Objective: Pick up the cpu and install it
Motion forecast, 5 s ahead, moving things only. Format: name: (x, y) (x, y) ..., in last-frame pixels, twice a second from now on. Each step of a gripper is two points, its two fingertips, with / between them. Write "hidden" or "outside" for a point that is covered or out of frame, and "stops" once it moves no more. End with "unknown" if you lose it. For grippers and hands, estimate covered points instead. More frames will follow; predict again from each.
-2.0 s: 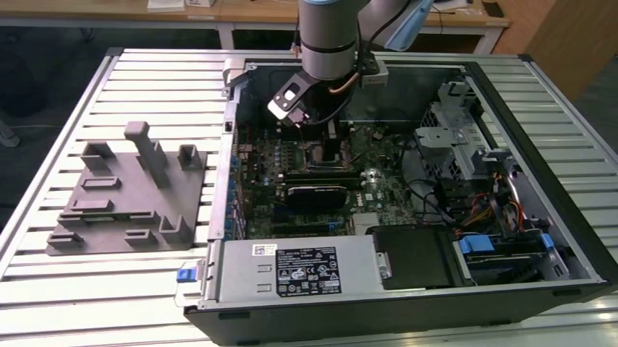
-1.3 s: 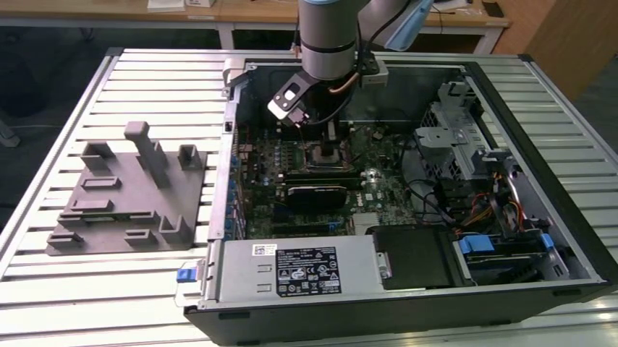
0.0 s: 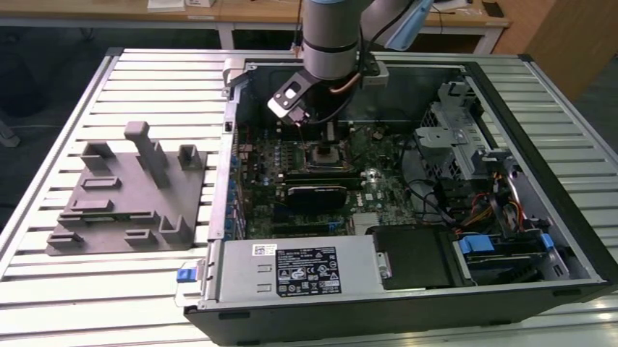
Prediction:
gripper: (324, 157)/(324, 156) (324, 157)/(324, 156) (327, 157)/(327, 156) (327, 154)/(327, 154) (328, 149)/(328, 148) (329, 145)/(329, 145) stops

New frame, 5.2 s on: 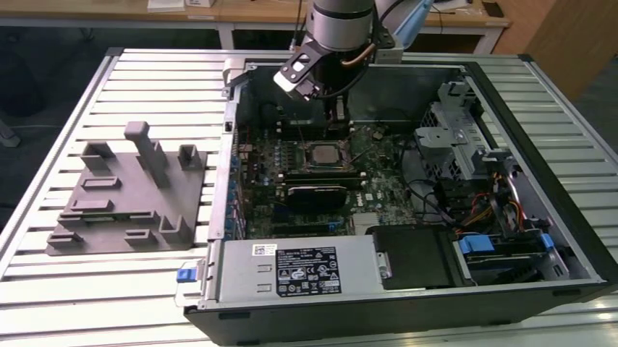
gripper: (331, 141)/(331, 141) (331, 140)/(331, 140) (332, 137)/(332, 137) (332, 137)/(332, 136) (334, 136)/(334, 136) (337, 136)/(337, 136) (341, 136)/(341, 136) (345, 136)/(345, 136) (349, 136)/(349, 136) (353, 136)/(353, 136) (358, 136)/(358, 136)

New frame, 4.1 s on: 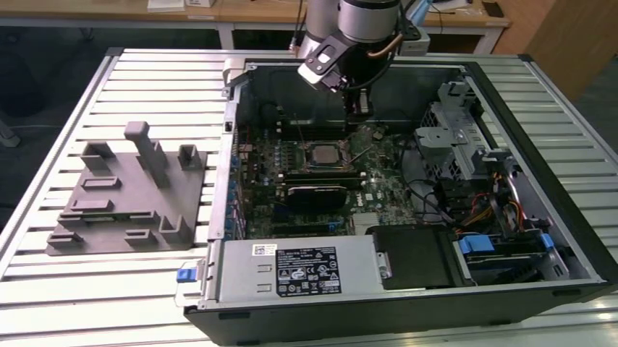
gripper: (349, 136)/(349, 136) (354, 136)/(354, 136) (360, 136)/(360, 136) (368, 136)/(368, 135) (376, 135)/(376, 135) (380, 136)/(380, 135) (381, 137)/(381, 137) (380, 140)/(380, 140) stops

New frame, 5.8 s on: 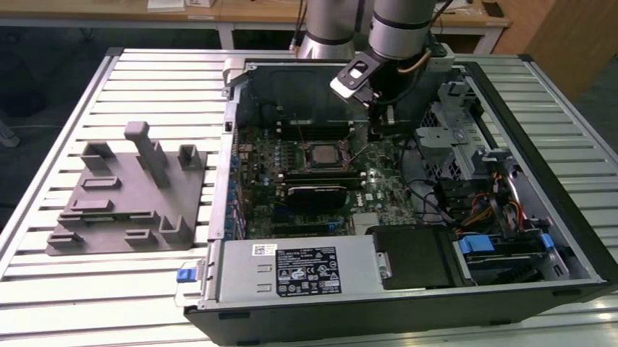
metal CPU socket retention bracket: (356, 144) (349, 146) (341, 149) (334, 152) (326, 154) stops
gripper: (371, 144)/(371, 144) (364, 144)/(364, 144) (355, 145)/(355, 144) (347, 145)/(347, 145) (342, 145)/(342, 145) (342, 145)/(342, 145) (339, 146)/(339, 146) (337, 148)/(337, 148) (333, 150)/(333, 150) stops

